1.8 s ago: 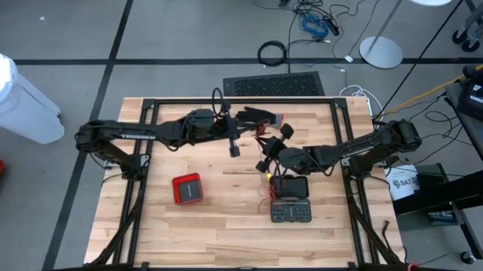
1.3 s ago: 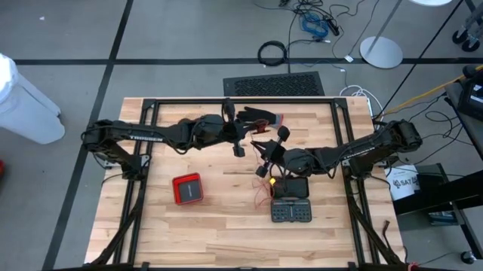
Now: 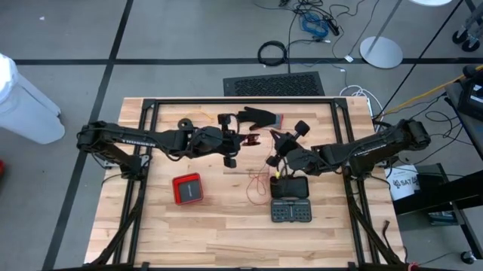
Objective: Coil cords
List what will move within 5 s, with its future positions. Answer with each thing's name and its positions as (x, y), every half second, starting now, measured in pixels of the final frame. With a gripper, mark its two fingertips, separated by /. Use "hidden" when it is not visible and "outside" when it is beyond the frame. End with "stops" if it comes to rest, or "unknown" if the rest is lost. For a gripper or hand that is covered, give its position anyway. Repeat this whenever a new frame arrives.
red wire spool: (252, 139) (256, 134) (260, 129) (262, 126) (264, 126) (265, 126) (265, 125) (264, 122) (263, 121) (263, 121) (266, 126)
robot's left gripper: (248, 135)/(248, 135) (244, 128)/(244, 128) (254, 126)/(254, 126) (259, 121)/(259, 121) (254, 125)/(254, 125) (257, 127)/(257, 127) (258, 114)/(258, 114) (257, 115)/(257, 115) (257, 115)/(257, 115) (258, 114)/(258, 114) (261, 123)/(261, 123)
robot's right gripper: (272, 130)/(272, 130) (280, 132)/(280, 132) (261, 134)/(261, 134) (256, 137)/(256, 137) (267, 132)/(267, 132) (265, 130)/(265, 130) (262, 134)/(263, 133) (265, 142)/(265, 141) (264, 145)/(265, 144) (259, 143)/(259, 143) (254, 138)/(254, 138)

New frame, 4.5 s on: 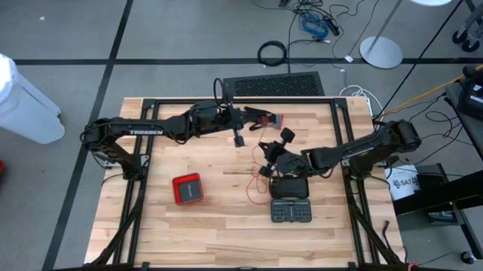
red wire spool: (263, 121) (266, 126) (265, 131) (264, 134) (263, 128) (259, 123) (258, 123) stops
thin red wire: (258, 177) (257, 177) (259, 176) (261, 175) (262, 171) (261, 166) (260, 163) (259, 162) (260, 162) (263, 175) (277, 183)
robot's left gripper: (258, 114)/(258, 114) (261, 123)/(261, 123) (257, 128)/(257, 128) (260, 130)/(260, 130) (258, 122)/(258, 122) (253, 116)/(253, 116) (252, 116)/(252, 116) (252, 117)/(252, 117) (252, 118)/(252, 118) (250, 114)/(250, 114) (251, 111)/(251, 111)
robot's right gripper: (259, 143)/(259, 143) (254, 138)/(254, 138) (273, 134)/(273, 134) (275, 133)/(275, 133) (272, 138)/(274, 135) (269, 147)/(271, 144) (265, 157)/(267, 152) (259, 156)/(262, 151) (260, 156)/(260, 156) (261, 196)/(261, 196) (289, 221)/(289, 221)

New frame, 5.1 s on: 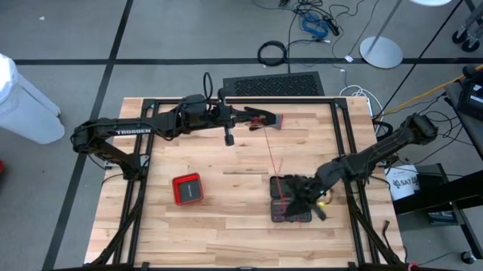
thin red wire: (280, 184) (282, 189) (283, 193) (284, 195) (285, 197) (285, 197) (285, 197) (283, 193) (280, 188) stops
robot's right gripper: (286, 218)/(286, 218) (292, 218)/(290, 213) (309, 226)/(309, 221) (321, 236)/(322, 231) (286, 177)/(288, 172) (278, 164)/(281, 158) (277, 158)/(277, 156) (275, 147)/(275, 147) (262, 143)/(262, 143) (257, 135)/(257, 135) (254, 136)/(254, 136)

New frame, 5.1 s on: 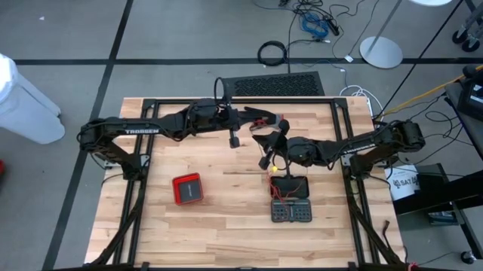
red wire spool: (260, 123) (255, 125) (255, 129) (255, 130) (259, 123) (264, 123) (265, 126) (265, 129) (265, 129) (265, 131) (263, 133)
robot's left gripper: (254, 117)/(254, 117) (251, 120)/(251, 120) (249, 126)/(249, 126) (252, 125)/(252, 125) (253, 113)/(253, 113) (261, 117)/(261, 117) (261, 124)/(261, 124) stops
robot's right gripper: (253, 136)/(253, 136) (252, 135)/(252, 135) (268, 132)/(268, 132) (265, 134)/(265, 134) (256, 132)/(256, 132) (252, 135)/(252, 135) (260, 133)/(260, 133) (262, 134)/(262, 134) (260, 134)/(260, 134) (262, 134)/(262, 134) (260, 139)/(261, 138)

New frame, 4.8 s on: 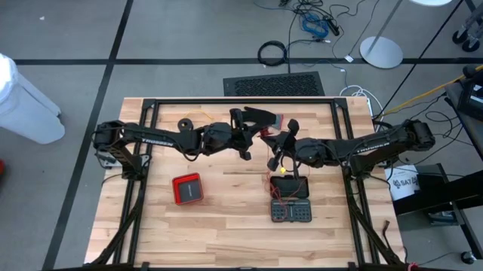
red wire spool: (265, 132) (261, 135) (259, 135) (259, 135) (258, 135) (258, 135) (258, 136) (258, 139) stops
thin red wire: (275, 187) (273, 188) (272, 189) (272, 190) (272, 190) (272, 190) (273, 189) (271, 181) (267, 173) (266, 171) (264, 169)
robot's left gripper: (260, 126)/(260, 126) (258, 129)/(258, 129) (257, 130)/(257, 130) (257, 130)/(257, 130) (257, 131)/(257, 131) (257, 131)/(257, 131) (257, 131)/(257, 131) (256, 133)/(256, 133) stops
robot's right gripper: (262, 137)/(262, 137) (260, 138)/(260, 136) (262, 146)/(263, 144) (258, 157)/(259, 156) (259, 158)/(261, 154) (255, 157)/(258, 153) (256, 153)/(256, 153) (266, 144)/(266, 144) (270, 144)/(270, 144) (269, 150)/(271, 147) (268, 152)/(270, 150)

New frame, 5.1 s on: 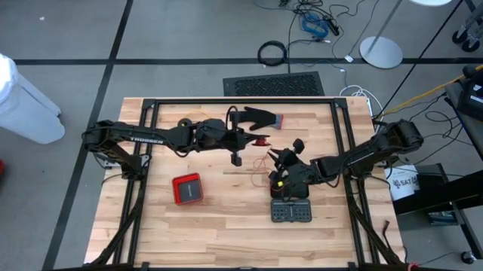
thin red wire: (264, 169) (266, 167) (267, 165) (265, 167) (266, 178) (269, 181) (272, 181) (272, 181) (272, 181) (270, 178) (268, 174)
robot's right gripper: (268, 152)/(270, 150) (267, 151)/(268, 150) (265, 148)/(265, 148) (257, 143)/(257, 143) (254, 145)/(254, 145) (256, 145)/(256, 145) (274, 144)/(274, 144) (276, 144)/(276, 144) (275, 149)/(276, 147) (271, 163)/(273, 159) (263, 161)/(265, 157)

